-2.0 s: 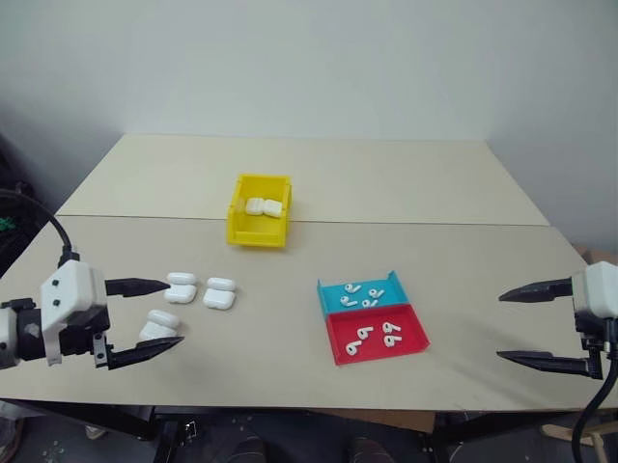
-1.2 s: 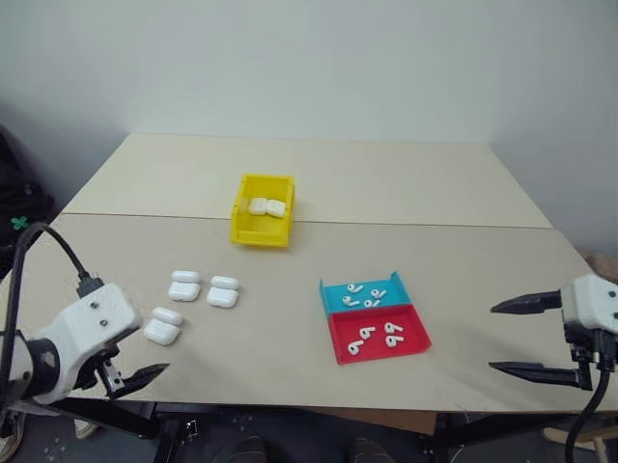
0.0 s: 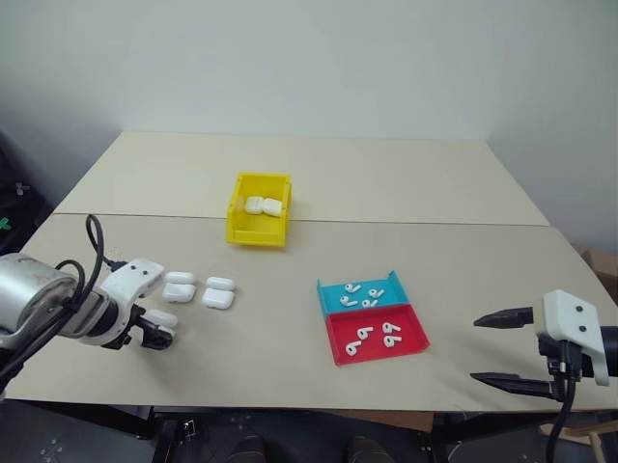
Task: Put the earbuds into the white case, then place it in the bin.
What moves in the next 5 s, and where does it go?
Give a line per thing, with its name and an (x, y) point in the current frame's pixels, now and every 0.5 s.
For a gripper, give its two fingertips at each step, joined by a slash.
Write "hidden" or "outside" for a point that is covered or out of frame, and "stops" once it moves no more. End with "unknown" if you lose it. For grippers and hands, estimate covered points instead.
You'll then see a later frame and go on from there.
white earbud case: (160, 326) (160, 326) (164, 325) (171, 285) (205, 266) (247, 285) (262, 289) (261, 282) stops
left gripper: (141, 314)/(172, 340) (147, 314)/(180, 339) (152, 315)/(180, 339) (156, 277)/(188, 298) (200, 257)/(230, 281) (250, 269)/(271, 301) (269, 270)/(287, 307) (268, 262)/(287, 302) stops
right gripper: (473, 323)/(469, 375) (471, 322)/(467, 372) (472, 322)/(467, 372) (476, 311)/(471, 360) (453, 304)/(449, 351) (414, 320)/(412, 361) (393, 324)/(392, 356) (389, 326)/(392, 351) (388, 330)/(392, 349) (387, 331)/(391, 348) (387, 336)/(389, 345)

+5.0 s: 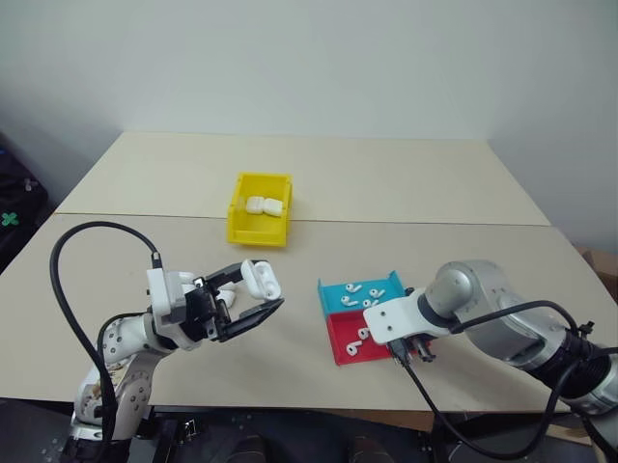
white earbud case: (260, 281) (261, 279) (271, 271) (291, 263) (308, 263) (308, 262) (308, 262) (295, 275) (260, 319) (263, 323) (267, 320)
white earbud: hidden hidden (384, 276) (365, 203) (326, 221) (316, 239) (315, 249) (300, 261) (263, 308) (267, 310) (271, 308)
left gripper: (266, 261)/(284, 300) (267, 260)/(286, 299) (277, 250)/(297, 295) (302, 240)/(317, 293) (319, 241)/(333, 295) (319, 240)/(333, 294) (318, 239)/(332, 293) (305, 254)/(318, 302) (267, 300)/(277, 342) (271, 301)/(283, 346) (275, 299)/(287, 344)
right gripper: (387, 336)/(389, 345) (387, 326)/(388, 336) (382, 267)/(381, 284) (357, 195)/(356, 214) (317, 212)/(318, 234) (308, 231)/(310, 252) (309, 230)/(311, 260) (325, 209)/(328, 255) (363, 237)/(365, 266) (365, 267)/(378, 290) (368, 282)/(380, 298)

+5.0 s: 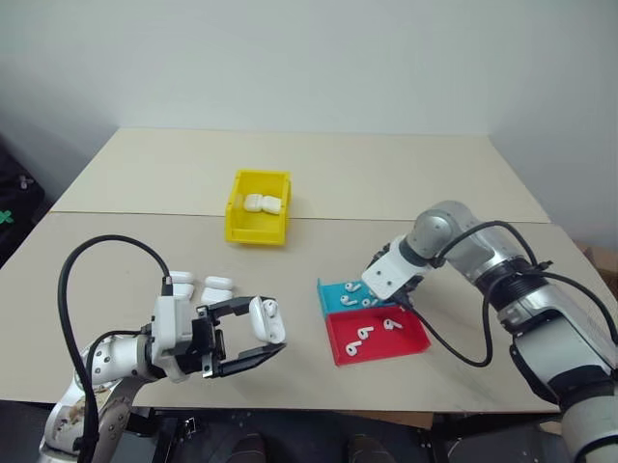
white earbud case: (267, 320) (267, 319) (269, 318) (269, 318) (269, 318) (269, 318) (274, 306) (299, 281) (315, 264) (318, 262) (320, 259)
white earbud: (271, 308) (271, 307) (272, 306) (272, 306) (272, 306) (272, 306) (277, 292) (303, 267) (319, 251) (322, 248) (324, 246)
white earbud: (377, 293) hidden hidden hidden hidden hidden (368, 274) (375, 212) (368, 207) (352, 228) (337, 249)
left gripper: (275, 299)/(287, 344) (275, 298)/(287, 343) (276, 296)/(289, 340) (276, 296)/(289, 340) (276, 296)/(289, 340) (276, 296)/(289, 340) (281, 284)/(294, 329) (307, 259)/(320, 308) (324, 242)/(335, 292) (327, 241)/(339, 289) (330, 239)/(342, 287)
right gripper: (368, 282)/(380, 298) (369, 286)/(379, 298) (369, 287)/(378, 298) (369, 287)/(377, 298) (369, 288)/(376, 297) (370, 289)/(375, 297) (366, 268)/(371, 277) (373, 203)/(371, 217) (367, 196)/(364, 209) (352, 218)/(348, 231) (337, 241)/(333, 253)

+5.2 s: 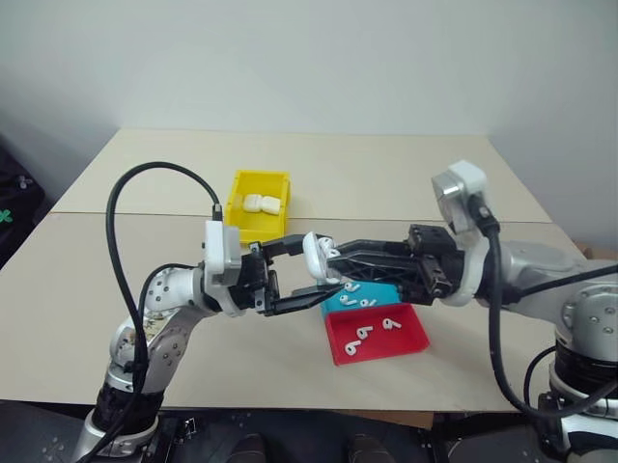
white earbud case: (322, 258) (322, 258) (330, 256) (338, 253) (336, 255) (341, 255) (347, 255) (325, 221) (282, 159) (256, 199) (262, 221)
white earbud: (331, 258) (330, 268) (338, 264) (346, 260) (344, 263) (349, 263) (357, 262) hidden hidden hidden hidden
left gripper: (331, 238)/(344, 286) (331, 238)/(343, 286) (337, 234)/(350, 279) (342, 232)/(356, 275) (340, 234)/(354, 278) (344, 234)/(358, 278) (349, 233)/(363, 276) (322, 202)/(343, 237) (267, 148)/(301, 166) (235, 185)/(269, 190) (229, 205)/(267, 216)
right gripper: (331, 250)/(326, 261) (341, 238)/(337, 258) (329, 230)/(324, 245) (311, 234)/(308, 242) (321, 234)/(320, 240) (322, 234)/(322, 240) (319, 241)/(318, 247) (348, 216)/(348, 222) (394, 180)/(396, 184) (401, 202)/(402, 206) (417, 238)/(417, 242)

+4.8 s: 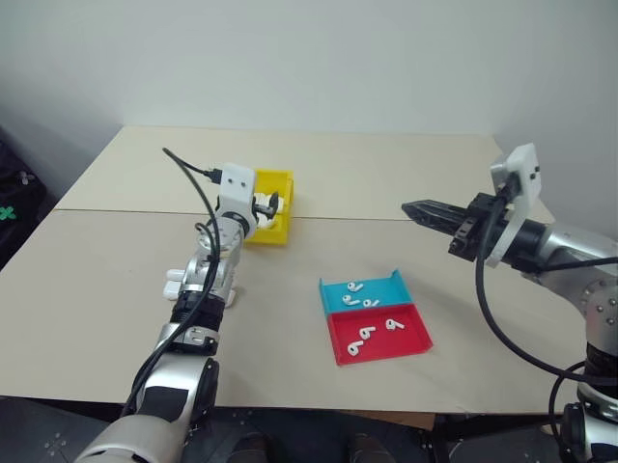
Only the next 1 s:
left gripper: (232, 191)/(277, 194) (226, 226)/(253, 249) (153, 276)/(168, 315)
right gripper: (402, 205)/(403, 208) (439, 289)/(439, 293) (518, 313)/(518, 317)

